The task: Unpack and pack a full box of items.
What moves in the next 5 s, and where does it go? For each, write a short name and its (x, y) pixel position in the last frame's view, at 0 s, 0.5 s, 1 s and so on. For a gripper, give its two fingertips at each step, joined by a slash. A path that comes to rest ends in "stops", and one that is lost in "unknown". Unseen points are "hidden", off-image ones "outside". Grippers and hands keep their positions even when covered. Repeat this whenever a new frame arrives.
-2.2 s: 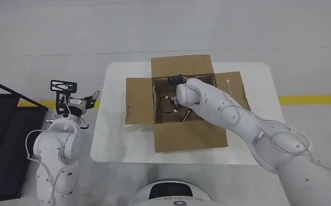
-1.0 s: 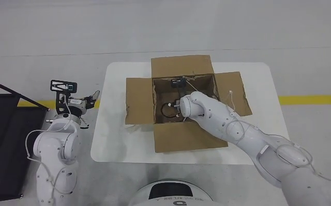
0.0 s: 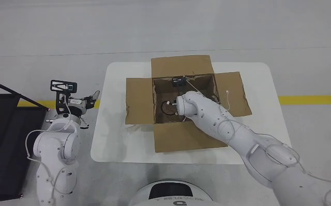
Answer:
round metal flange: hidden hidden (206, 95) (252, 111) (262, 127) stops
robot's right gripper: (177, 100)/(185, 99) (177, 96)/(181, 96) (205, 90)/(209, 91) (257, 104)/(259, 107) (268, 124)/(270, 128) stops

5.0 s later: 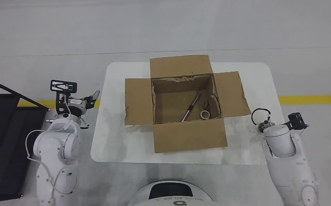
robot's right gripper: (268, 124)/(270, 127) (268, 124)/(270, 127) (268, 124)/(270, 127) (268, 124)/(270, 127) (269, 124)/(270, 128) (267, 119)/(273, 132) (276, 117)/(285, 141) (280, 104)/(288, 129) (240, 99)/(262, 114) (204, 95)/(230, 95) (164, 101)/(185, 100)

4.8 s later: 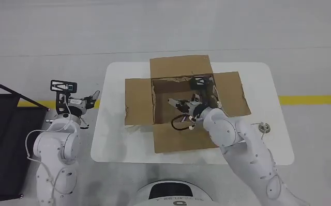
metal rod with black band: (191, 108) (191, 108) (191, 108) (191, 108) (190, 108) (194, 104) (219, 99) (249, 104) (251, 111) (254, 118) (255, 124)
robot's right gripper: (168, 100)/(194, 98) (173, 103)/(185, 104) (181, 104)/(190, 106) (184, 103)/(193, 105) (186, 106)/(194, 108) (189, 100)/(191, 101) (209, 90)/(211, 90) (267, 111)/(267, 112) (258, 120)/(259, 122) (257, 116)/(258, 118) (257, 119)/(258, 121)

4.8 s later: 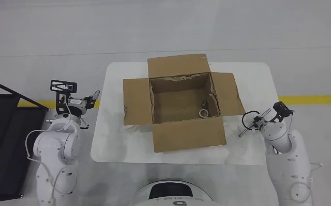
robot's right gripper: (256, 118)/(258, 120) (256, 122)/(258, 123) (255, 119)/(262, 127) (262, 119)/(270, 127) (268, 104)/(271, 109) (253, 108)/(259, 112) (201, 109)/(223, 103) (170, 101)/(198, 100) (170, 101)/(199, 100) (165, 103)/(193, 103) (180, 104)/(208, 108)

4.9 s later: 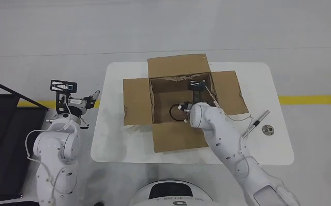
robot's right gripper: (178, 103)/(205, 106) (181, 104)/(208, 107) (185, 99)/(211, 101) (183, 100)/(208, 102) (186, 99)/(199, 100) (187, 95)/(204, 98) (192, 98)/(204, 100) (198, 101)/(199, 102) (195, 96)/(195, 96) (229, 104)/(229, 104) (254, 139)/(255, 139)

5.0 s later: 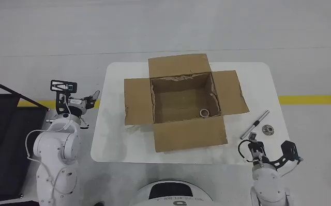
small metal fitting: (252, 136) (246, 120) (245, 120) (243, 123) (242, 126) (242, 127) hidden (242, 127) hidden hidden hidden
robot's right gripper: (254, 139)/(255, 139) (246, 119)/(246, 119) (248, 121)/(248, 122) (245, 125)/(245, 125) (246, 125)/(248, 129) (256, 117)/(261, 126) (212, 114)/(226, 117) (182, 111)/(212, 113) (154, 98)/(181, 99) (178, 100)/(203, 106) (177, 103)/(202, 109)

